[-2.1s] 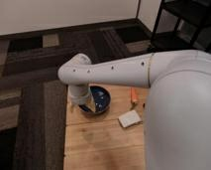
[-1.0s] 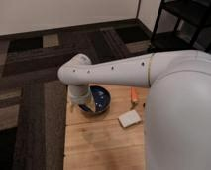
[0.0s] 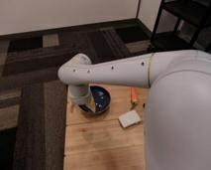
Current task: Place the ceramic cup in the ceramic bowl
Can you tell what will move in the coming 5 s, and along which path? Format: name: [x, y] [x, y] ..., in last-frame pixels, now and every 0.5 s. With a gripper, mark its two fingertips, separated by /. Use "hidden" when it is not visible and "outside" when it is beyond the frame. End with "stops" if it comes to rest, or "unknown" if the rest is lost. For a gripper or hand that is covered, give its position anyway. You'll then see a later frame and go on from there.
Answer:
robot's right gripper: [74, 111]/[95, 109] [74, 111]/[95, 109] [74, 111]/[95, 109] [74, 111]/[95, 109] [74, 111]/[95, 109] [74, 111]/[95, 109] [74, 111]/[95, 109] [74, 111]/[95, 109] [75, 111]/[96, 109] [79, 107]/[100, 106] [89, 103]/[109, 102]

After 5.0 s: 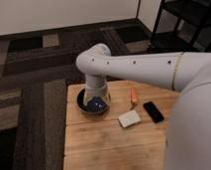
robot's right gripper: [89, 103]/[109, 102] [105, 98]/[126, 97] [115, 95]/[136, 94] [115, 94]/[136, 94] [124, 94]/[145, 95] [139, 95]/[162, 99] [156, 101]/[179, 108] [162, 108]/[185, 117] [164, 112]/[187, 122] [162, 115]/[184, 125] [172, 119]/[176, 121]

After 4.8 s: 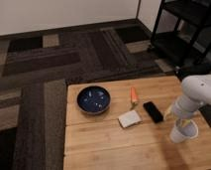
white cup: [184, 130] [181, 126] [176, 116] [162, 100] [157, 97] [157, 96] [146, 91] [130, 88] [114, 85] [104, 85] [99, 89]
robot's right gripper: [168, 118]/[179, 123] [174, 117]/[176, 118] [167, 107]/[169, 107] [148, 92]/[150, 92] [148, 92]/[150, 92] [147, 91]/[149, 91] [136, 87]/[138, 86] [122, 85]/[123, 84] [106, 85]/[107, 84] [96, 87]/[97, 86] [90, 91]/[91, 90]

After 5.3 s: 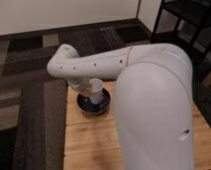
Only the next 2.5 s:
robot's right gripper: [89, 93]/[90, 92] [88, 95]/[89, 93] [89, 94]/[90, 93] [89, 95]/[89, 94] [88, 97]/[90, 95] [86, 101]/[93, 91]

